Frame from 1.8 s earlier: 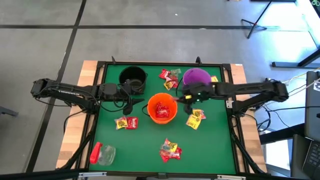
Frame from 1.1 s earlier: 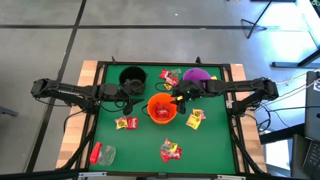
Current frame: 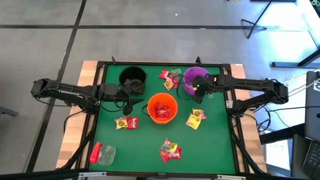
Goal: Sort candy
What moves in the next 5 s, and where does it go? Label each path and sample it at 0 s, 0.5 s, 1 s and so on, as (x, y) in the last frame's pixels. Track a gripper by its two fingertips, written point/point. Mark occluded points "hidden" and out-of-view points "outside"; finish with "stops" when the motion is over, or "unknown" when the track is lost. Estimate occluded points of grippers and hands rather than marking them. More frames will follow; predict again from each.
purple bucket: (197, 81) (203, 80) (204, 100) (211, 129) (213, 141) (214, 145) stops
robot's right gripper: (196, 91)/(198, 88) (201, 87)/(201, 87) (208, 111)/(208, 111) (213, 147)/(213, 147) (216, 157)/(216, 157) (213, 164)/(213, 160) (213, 169)/(213, 162) (211, 167)/(210, 160) (206, 149)/(205, 142) (202, 123)/(203, 117) (201, 104)/(203, 100)

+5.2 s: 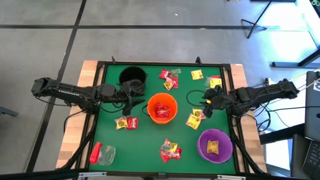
clear-wrapped candy: hidden hidden hidden hidden hidden (210, 93) (210, 93) (210, 93) (208, 92) (203, 91) (199, 89)
robot's left gripper: (145, 96)/(145, 101) (147, 101)/(147, 106) stops
robot's right gripper: (200, 103)/(202, 98) (203, 98)/(206, 95) (206, 102)/(208, 98) (207, 98)/(210, 96) (207, 96)/(211, 94) (209, 93)/(212, 92) (208, 94)/(211, 93) (208, 95)/(211, 94) (209, 94)/(209, 94) (205, 92)/(205, 92) (198, 91)/(199, 91)

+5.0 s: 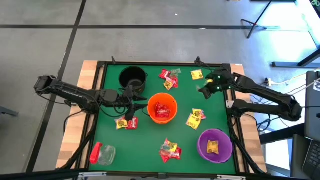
clear-wrapped candy: (199, 89) (187, 93) (181, 100) (178, 100) (188, 109) (196, 114) (198, 116) (202, 122) (195, 119) (178, 108) (170, 105)
robot's right gripper: (198, 91)/(199, 91) (188, 95)/(188, 95) (181, 101)/(181, 101) (178, 101)/(178, 101) (195, 113)/(195, 112) (197, 116)/(197, 115) (198, 117)/(198, 117) (213, 136)/(213, 135) (187, 108)/(188, 107) (182, 111)/(182, 110) (169, 108)/(169, 107)

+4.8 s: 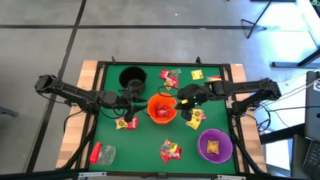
clear-wrapped candy: (174, 107) (166, 106) (162, 115) stops
robot's left gripper: (147, 102)/(147, 107) (147, 101)/(147, 107) (147, 102)/(147, 107) (146, 102)/(147, 107) (146, 100)/(147, 106) (146, 100)/(147, 106) (146, 100)/(147, 106) (148, 97)/(149, 102) (149, 100)/(150, 104) (151, 105)/(152, 109) (156, 105)/(156, 105)
robot's right gripper: (175, 108)/(175, 108) (167, 105)/(168, 104) (173, 106)/(175, 100) (192, 94)/(194, 90) (204, 83)/(209, 81) (202, 84)/(206, 82) (200, 83)/(204, 81) (186, 82)/(189, 79) (181, 85)/(184, 81) stops

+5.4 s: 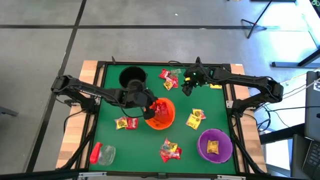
orange bucket: (159, 114) (161, 110) (165, 105) (166, 103) (166, 100) (166, 99) (165, 101) (161, 85) (159, 76) stops
clear-wrapped candy: (159, 106) (161, 104) (164, 99) (165, 97) (166, 94) hidden hidden (161, 81) stops
clear-wrapped candy: (162, 116) (163, 112) (166, 105) (167, 102) (167, 100) hidden hidden (159, 84) stops
robot's left gripper: (158, 99)/(158, 99) (157, 97)/(157, 97) (163, 89)/(163, 89) (162, 89)/(162, 89) (163, 85)/(163, 85) (164, 89)/(164, 89) (164, 98)/(164, 98) (166, 108)/(166, 108) (164, 102)/(164, 102) (158, 81)/(160, 87) (151, 63)/(154, 69)
robot's right gripper: (181, 85)/(184, 81) (180, 85)/(183, 81) (179, 86)/(182, 82) (178, 87)/(181, 83) (175, 104)/(176, 98) (174, 110)/(175, 104) (174, 105)/(176, 100) (174, 107)/(177, 102) (175, 107)/(177, 102) (175, 108)/(177, 103) (178, 104)/(180, 99)

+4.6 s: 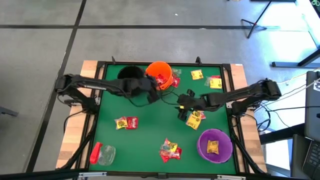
orange bucket: (158, 76) (158, 76) (158, 76) (159, 77) (160, 79) (165, 83) (168, 89) (164, 95) (164, 96) (166, 102) (166, 106)
robot's left gripper: (156, 78)/(159, 84) (149, 62)/(153, 68) (151, 65)/(154, 70) (150, 65)/(154, 69) (154, 69)/(154, 69) (162, 70)/(162, 70) (162, 80)/(162, 80) (155, 91)/(155, 91) (156, 96)/(156, 96) (158, 98)/(158, 98) (158, 103)/(158, 103)
robot's right gripper: (175, 108)/(177, 103) (178, 104)/(180, 99) (178, 104)/(180, 99) (178, 105)/(180, 100) (178, 105)/(180, 100) (180, 103)/(182, 98) (188, 98)/(190, 92) (188, 98)/(192, 93) (185, 101)/(188, 96) (177, 107)/(180, 102) (177, 94)/(180, 91)

